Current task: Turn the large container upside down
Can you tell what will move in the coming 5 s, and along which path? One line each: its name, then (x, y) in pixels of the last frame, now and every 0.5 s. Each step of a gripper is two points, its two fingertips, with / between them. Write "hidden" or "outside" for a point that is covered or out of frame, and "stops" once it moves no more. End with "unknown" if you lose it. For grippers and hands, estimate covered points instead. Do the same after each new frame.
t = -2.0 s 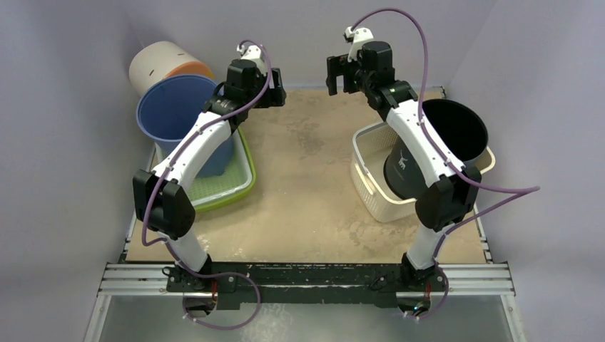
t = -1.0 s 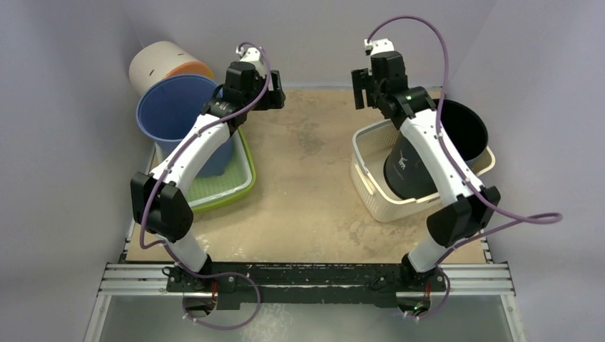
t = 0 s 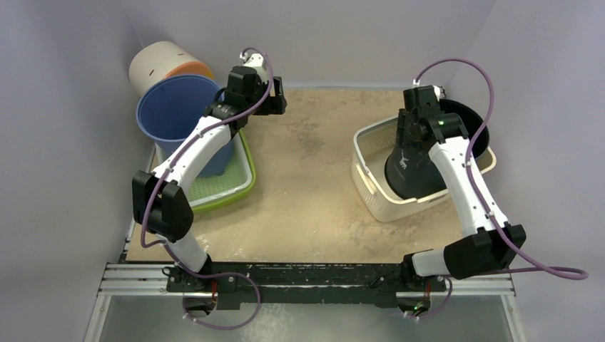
large dark navy bin: (440, 148) (443, 150) (460, 97) (447, 70) (399, 54) (344, 75) (307, 94) (282, 107) (285, 110) (296, 112) (299, 115)
cream perforated basket: (421, 162) (425, 163) (419, 148) stops
robot's left gripper: (264, 102)/(285, 102) (263, 102)/(285, 103) (262, 101)/(284, 103) (258, 100)/(280, 101) (253, 94)/(276, 95) (240, 88)/(264, 87) (235, 87)/(260, 84) (233, 86)/(257, 83) (231, 88)/(256, 84) (230, 89)/(254, 86) (230, 94)/(252, 91)
robot's right gripper: (406, 142)/(426, 144) (407, 137)/(407, 137) (420, 80)/(420, 80) (430, 56)/(430, 56) (396, 34)/(396, 34) (347, 46)/(347, 46) (319, 69)/(319, 69) (294, 77)/(294, 77) (299, 85)/(299, 85) (320, 86)/(321, 87) (328, 92)/(330, 93)

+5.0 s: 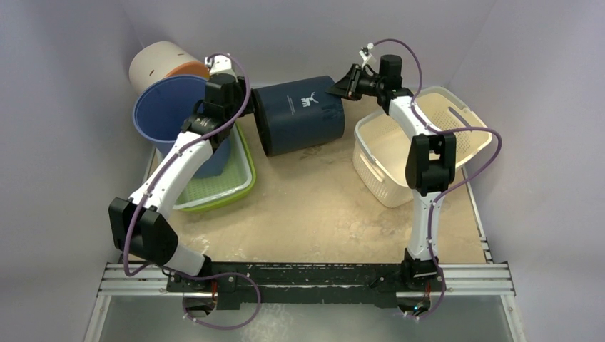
large dark navy bin: (299, 115) (299, 115) (300, 115) (305, 110) (310, 105) (316, 93) (324, 89) (335, 92) (344, 93) (346, 96) (332, 101)
robot's left gripper: (233, 101)/(247, 98) (242, 98)/(255, 94) (258, 98)/(264, 95) (269, 90)/(269, 90) (283, 83)/(283, 82) (305, 61)/(305, 61) (319, 56)/(319, 55) (337, 60)/(337, 60) (355, 63)/(355, 63) (364, 69)/(366, 69) (358, 79)/(366, 78)
robot's right gripper: (329, 92)/(330, 93) (329, 93)/(331, 94) (331, 93)/(332, 94) (336, 92)/(338, 93) (343, 87)/(348, 89) (353, 96)/(361, 99) (362, 103)/(371, 106) (402, 81)/(413, 85) (391, 81)/(401, 84) (375, 91)/(385, 93) (362, 100)/(371, 102)

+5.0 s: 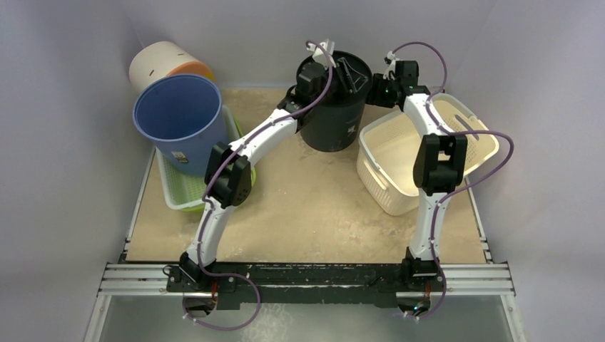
large dark navy bin: (334, 101) (302, 105) (268, 112) (261, 113) (261, 113) (261, 113) (261, 113) (261, 113) (261, 113) (257, 109) (257, 109)
cream perforated basket: (424, 154) (424, 154) (424, 154) (424, 154) (424, 154) (424, 154) (424, 154) (415, 148) (380, 125) (356, 89) (378, 83)
blue bucket: (182, 124) (182, 124) (175, 128) (173, 128) stops
green and white tray: (205, 162) (205, 162) (198, 167) (197, 168) stops
robot's left gripper: (358, 79)/(366, 78) (320, 75)/(332, 73) (279, 50)/(296, 47) (278, 64)/(296, 62) (276, 77)/(293, 75) (275, 87)/(291, 84) (274, 84)/(290, 82) (263, 85)/(279, 82) (244, 73)/(261, 69) (239, 76)/(256, 71) (239, 76)/(256, 72)
robot's right gripper: (362, 100)/(372, 102) (337, 101)/(346, 101) (297, 117)/(305, 115) (334, 92)/(346, 89) (360, 122)/(373, 120) (361, 156)/(373, 153) (369, 166)/(380, 165) (366, 164)/(370, 163) (337, 85)/(340, 85) (366, 54)/(367, 55) (397, 51)/(399, 53)

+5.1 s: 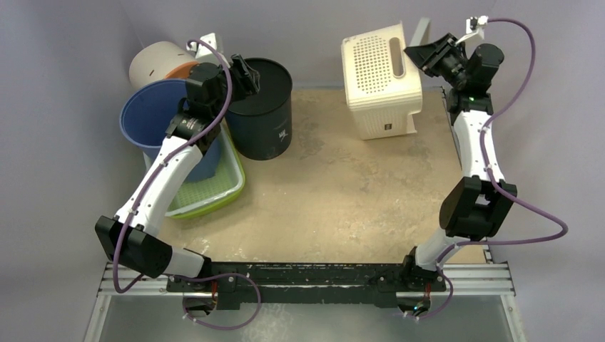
cream perforated basket: (382, 82) (396, 88) (397, 87) (398, 87) (403, 90) (424, 85) (433, 80) (427, 80) (403, 96) (373, 98) (352, 103)
robot's left gripper: (239, 77)/(257, 73) (242, 79)/(259, 75) (245, 80)/(261, 76) (249, 82)/(265, 79) (250, 81)/(265, 78) (251, 83)/(266, 79) (244, 82)/(260, 78) (247, 86)/(262, 82) (250, 87)/(264, 83) stops
robot's right gripper: (405, 52)/(407, 54) (423, 53)/(431, 58) (429, 52)/(447, 59) (426, 47)/(447, 53) (432, 64)/(450, 69) (468, 69)/(478, 74) (478, 79)/(488, 86) (476, 87)/(484, 94) (441, 126)/(448, 133) (404, 131)/(412, 136) (392, 133)/(405, 141)

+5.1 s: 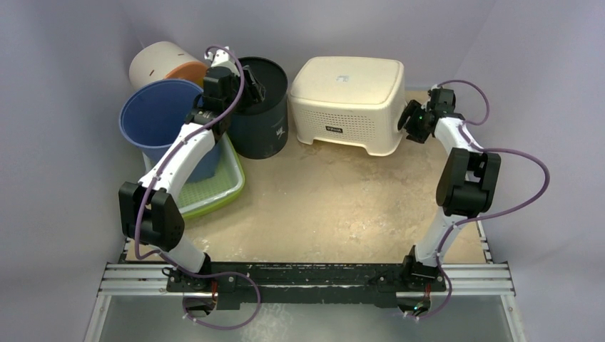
cream perforated basket: (347, 104) (358, 104) (367, 102) (366, 99) (364, 98) (366, 99) (368, 100) (374, 114) (377, 126) stops
robot's left gripper: (249, 92)/(263, 88) (250, 91)/(264, 87) (251, 88)/(265, 84) (273, 79)/(290, 76) (300, 70)/(317, 70) (303, 77)/(320, 76) (303, 77)/(320, 76) (303, 77)/(321, 76) (300, 79)/(318, 78) (283, 76)/(303, 77) (259, 59)/(282, 58)
robot's right gripper: (392, 131)/(405, 139) (408, 129)/(419, 138) (413, 114)/(424, 123) (412, 116)/(423, 125) (407, 111)/(417, 119) (414, 94)/(429, 100) (423, 82)/(440, 91) (433, 92)/(454, 103) (428, 99)/(448, 109) (372, 70)/(393, 70) (306, 110)/(321, 105)

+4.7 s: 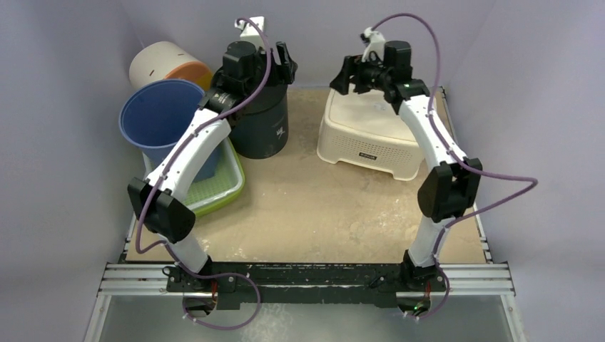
cream perforated basket: (377, 126) (377, 126) (411, 125) (437, 127) (433, 132) stops
robot's left gripper: (273, 64)/(295, 64) (247, 64)/(270, 61) (241, 72)/(264, 68) (236, 75)/(259, 71) (225, 87)/(247, 81) (204, 79)/(223, 69) (215, 70)/(232, 60) (220, 75)/(236, 65) (228, 69)/(245, 60) (181, 55)/(203, 43) (181, 98)/(199, 88)
robot's right gripper: (330, 84)/(347, 81) (296, 123)/(310, 116) (312, 113)/(332, 105) (349, 110)/(369, 109) (336, 93)/(355, 87) (326, 94)/(344, 87) (326, 94)/(344, 88) (326, 96)/(344, 90) (328, 95)/(347, 88) (287, 108)/(304, 95) (278, 120)/(294, 106)

